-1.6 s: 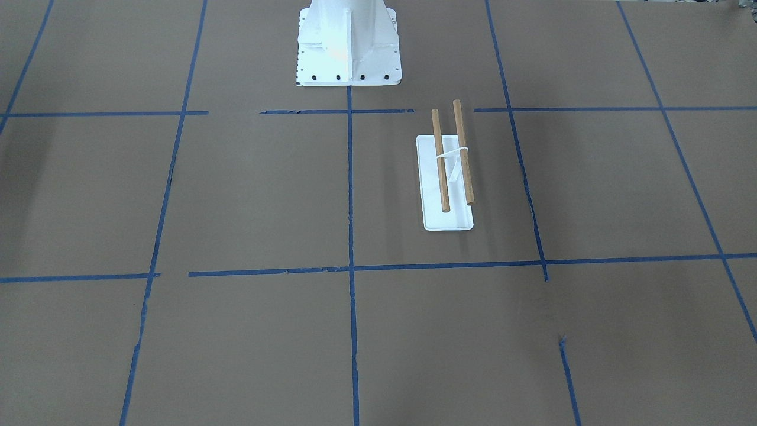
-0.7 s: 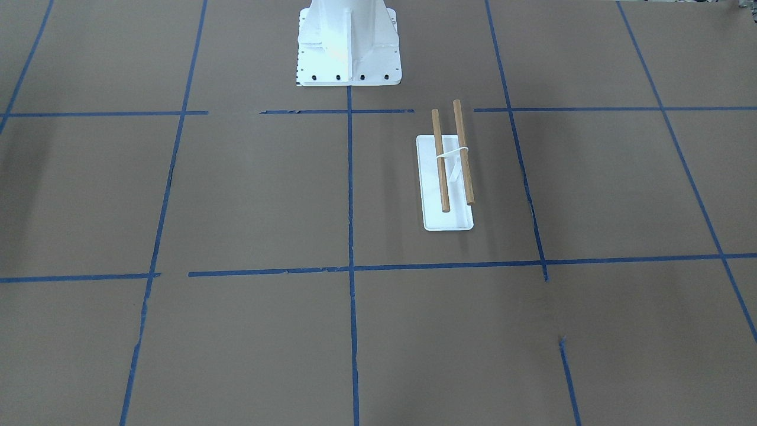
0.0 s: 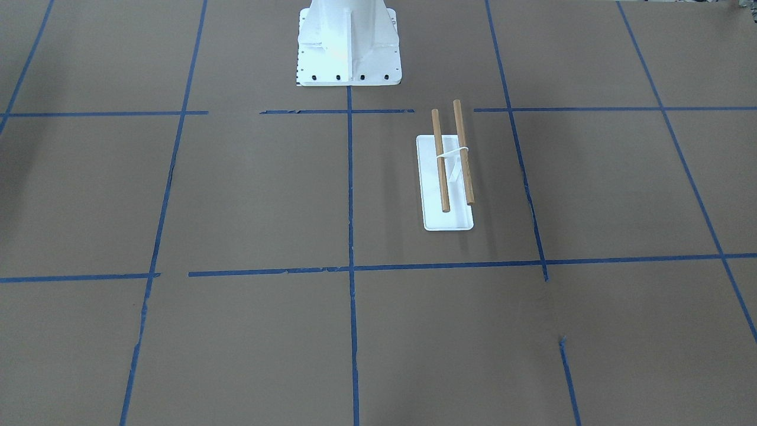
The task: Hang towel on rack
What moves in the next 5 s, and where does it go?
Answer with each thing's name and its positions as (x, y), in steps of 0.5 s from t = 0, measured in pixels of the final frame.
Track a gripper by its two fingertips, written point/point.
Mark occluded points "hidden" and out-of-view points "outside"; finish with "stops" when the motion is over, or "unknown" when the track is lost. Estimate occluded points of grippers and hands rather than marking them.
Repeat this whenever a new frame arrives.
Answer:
purple towel: hidden hidden hidden hidden hidden hidden hidden (214, 226) (254, 198) (293, 171) (318, 153)
robot's left gripper: outside outside outside outside outside outside (651, 200)/(610, 181) (499, 182)/(461, 177) (421, 176)/(387, 187) (381, 170)/(354, 192) (362, 160)/(338, 182)
robot's right gripper: outside outside outside outside outside outside (97, 234)/(96, 235) (191, 209)/(190, 210) (251, 157)/(250, 158) (297, 129)/(296, 130) (305, 124)/(304, 125)

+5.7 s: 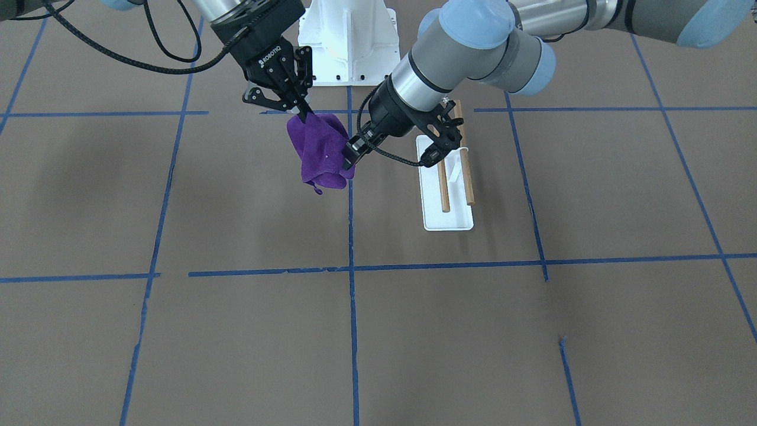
purple towel: (321, 149) (342, 165) (363, 180) (390, 181) (420, 178) (451, 179) (463, 180) (459, 181) stops
robot's left gripper: (345, 163)/(337, 170) (344, 166)/(343, 167) (353, 163)/(352, 163) (390, 154)/(389, 155) (448, 163)/(447, 164) (503, 178)/(503, 179) (520, 184)/(517, 185) (557, 179)/(526, 183) (669, 183)/(624, 176) outside/(743, 159) outside
robot's right gripper: (307, 123)/(306, 124) (305, 123)/(304, 124) (288, 127)/(268, 144) (237, 148)/(193, 174) (147, 199)/(97, 228) (36, 220)/outside (2, 221)/outside outside outside outside outside

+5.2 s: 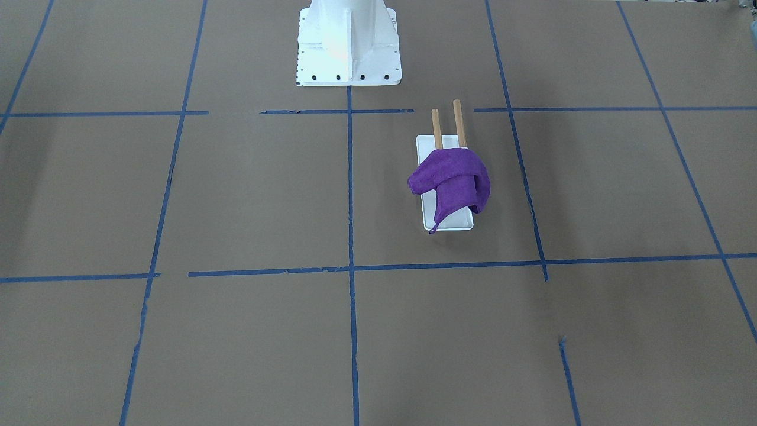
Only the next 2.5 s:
robot's left gripper: outside/(754, 144) outside outside stops

